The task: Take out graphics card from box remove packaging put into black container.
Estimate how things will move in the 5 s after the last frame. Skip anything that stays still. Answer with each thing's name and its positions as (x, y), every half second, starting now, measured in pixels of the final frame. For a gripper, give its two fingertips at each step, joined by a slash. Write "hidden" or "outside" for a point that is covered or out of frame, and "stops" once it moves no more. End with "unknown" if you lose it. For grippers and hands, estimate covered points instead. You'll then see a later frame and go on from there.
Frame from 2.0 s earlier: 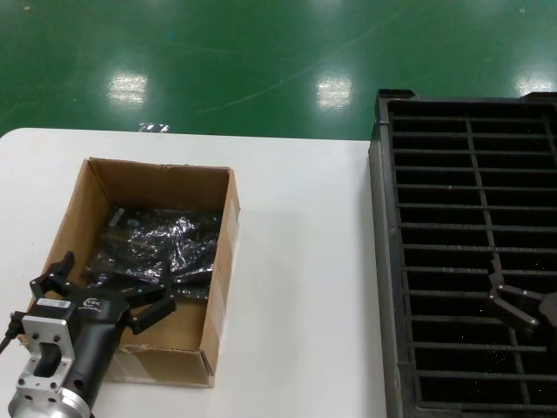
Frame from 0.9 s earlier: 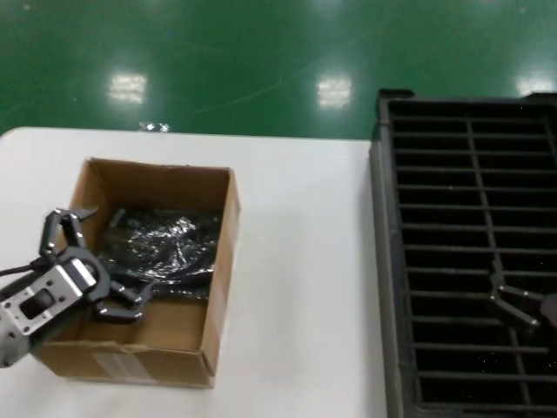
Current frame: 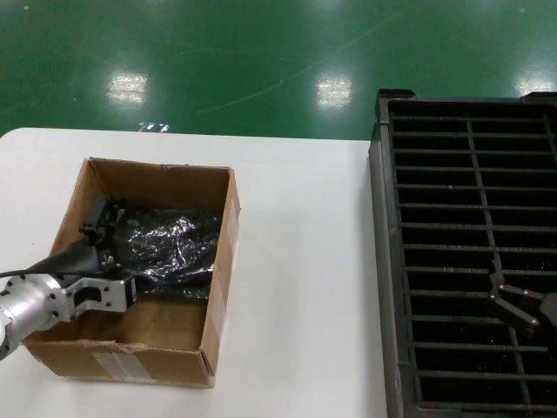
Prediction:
translucent antistatic bag: (158, 246) (158, 246) (162, 244) (162, 236) (160, 224) (150, 200) (147, 179) (193, 218) (231, 253) (237, 259) (239, 259)
graphics card: (157, 246) (157, 246) (160, 245) (161, 238) (158, 226) (146, 203) (140, 183) (184, 221) (223, 256) (230, 260) (232, 260)
robot's left gripper: (124, 195)/(134, 268) (135, 201)/(141, 271) (139, 200)/(145, 255) (141, 203)/(145, 239) (139, 211)/(140, 222) (137, 188)/(138, 193) (123, 144)/(124, 149) (182, 194)/(183, 199) (230, 232)/(230, 236) stops
robot's right gripper: (488, 264)/outside (488, 264)/outside (488, 264)/outside (488, 264)/outside (488, 264)/outside (488, 264)/outside (488, 264)/outside (488, 264)/outside (488, 264)/outside (404, 270)/(491, 242) (364, 268)/(435, 237)

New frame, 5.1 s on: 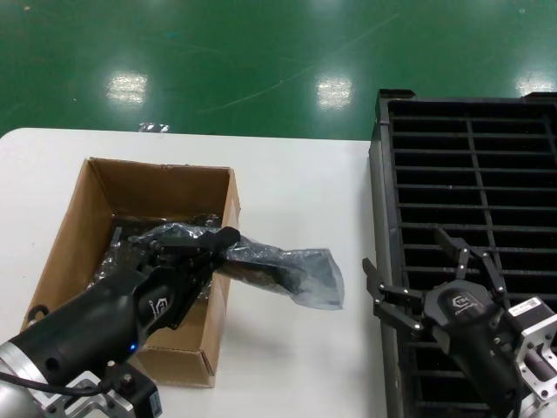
robot's right gripper: (365, 266)/(432, 236) (373, 262)/(416, 242) (365, 279)/(377, 269) (338, 295)/(342, 291) (331, 289)/(334, 285) (315, 294)/(318, 289) (312, 302)/(315, 298) (340, 306)/(343, 302) (335, 311)/(338, 307) (328, 303)/(331, 299) (338, 297)/(340, 293)

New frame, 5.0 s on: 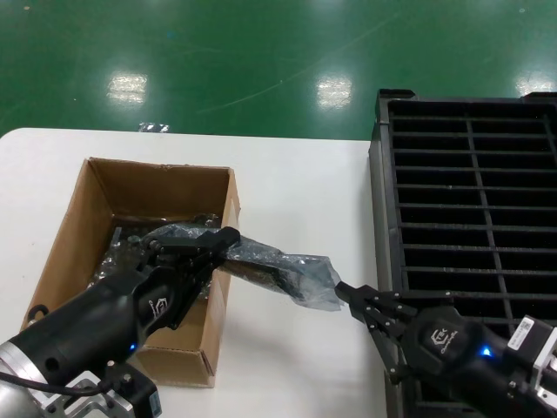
robot's right gripper: (338, 297)/(340, 293) (333, 293)/(336, 289) (318, 290)/(320, 286) (336, 286)/(339, 282) (345, 287)/(348, 283) (325, 295)/(328, 291) (306, 293)/(309, 289) (286, 299)/(289, 295) (286, 307)/(289, 304) (286, 301)/(289, 297) (287, 292)/(290, 289)

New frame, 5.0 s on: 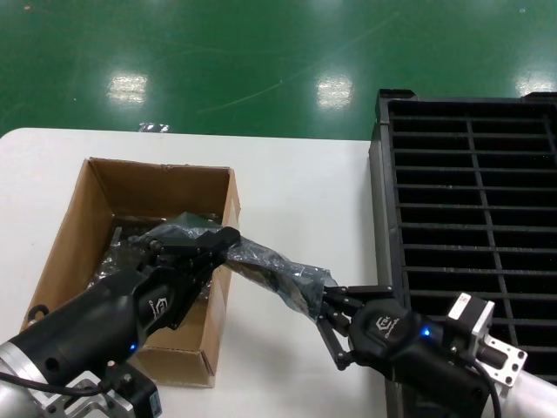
translucent antistatic bag: (238, 260) (237, 259) (237, 260) (237, 262) (236, 252) (243, 249) (251, 250) (255, 242) stops
graphics card: (231, 260) (231, 259) (231, 261) (231, 262) (237, 263) (253, 264) (304, 281) (409, 280) (467, 270) (472, 292) (477, 314)
robot's right gripper: (287, 292)/(290, 289) (285, 289)/(289, 285) (273, 306)/(286, 291) (260, 300)/(282, 277) (257, 279)/(269, 268) (291, 284)/(298, 276) (342, 317)/(349, 307) (461, 314)/(469, 303) (508, 301)/(517, 291) (486, 320)/(493, 308) (490, 339)/(492, 325)

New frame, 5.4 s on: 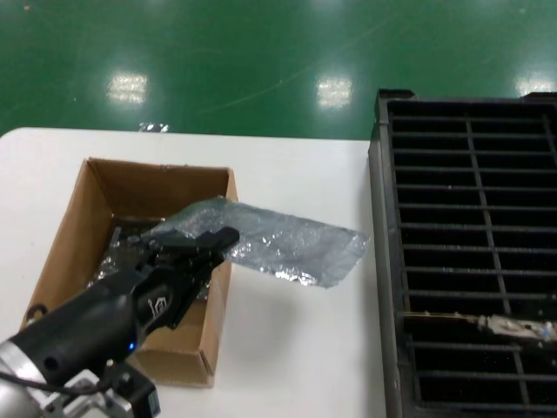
graphics card: (480, 331) (489, 332) (498, 334) (500, 339) (502, 344) (499, 341) (494, 332) (513, 339) (502, 342) (465, 341) (473, 340)
robot's right gripper: (514, 339)/(514, 324) (545, 348)/(542, 334) (546, 337)/(544, 324) (554, 347)/(552, 333) outside/(555, 338) (555, 344)/(552, 330) (551, 340)/(549, 325) outside outside (506, 331)/(500, 317) (509, 334)/(503, 321)

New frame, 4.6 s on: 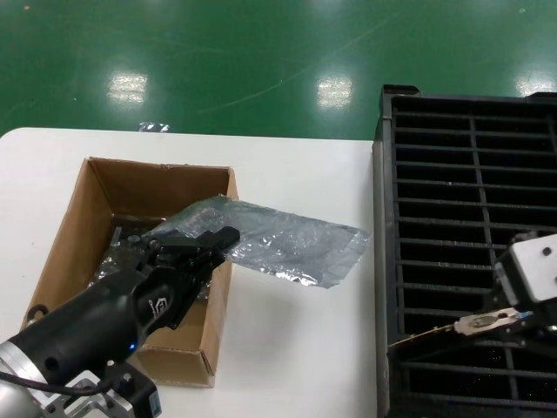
translucent antistatic bag: (258, 241) (258, 241) (258, 241) (258, 241) (258, 241) (258, 241) (258, 241) (258, 241) (263, 240) (272, 238) (282, 213)
graphics card: (458, 341) (477, 340) (491, 346) (494, 344) (492, 342) (485, 338) (470, 335) (451, 341) (451, 344) (463, 345) (466, 345)
robot's left gripper: (230, 232)/(231, 237) (230, 232)/(231, 237) (230, 232)/(231, 237) (230, 232)/(231, 237) (230, 232)/(231, 237) (230, 232)/(231, 237) (230, 232)/(231, 237) (230, 232)/(231, 237) (230, 232)/(231, 237) (236, 231)/(236, 236) (249, 217)/(252, 222)
robot's right gripper: (498, 333)/(492, 320) (515, 335)/(510, 321) (528, 347)/(524, 334) (535, 340)/(531, 327) (531, 339)/(527, 326) (526, 330)/(521, 317) (510, 328)/(506, 316) (511, 332)/(504, 313) (522, 340)/(507, 295) (545, 354)/(515, 268) (551, 362)/(516, 259)

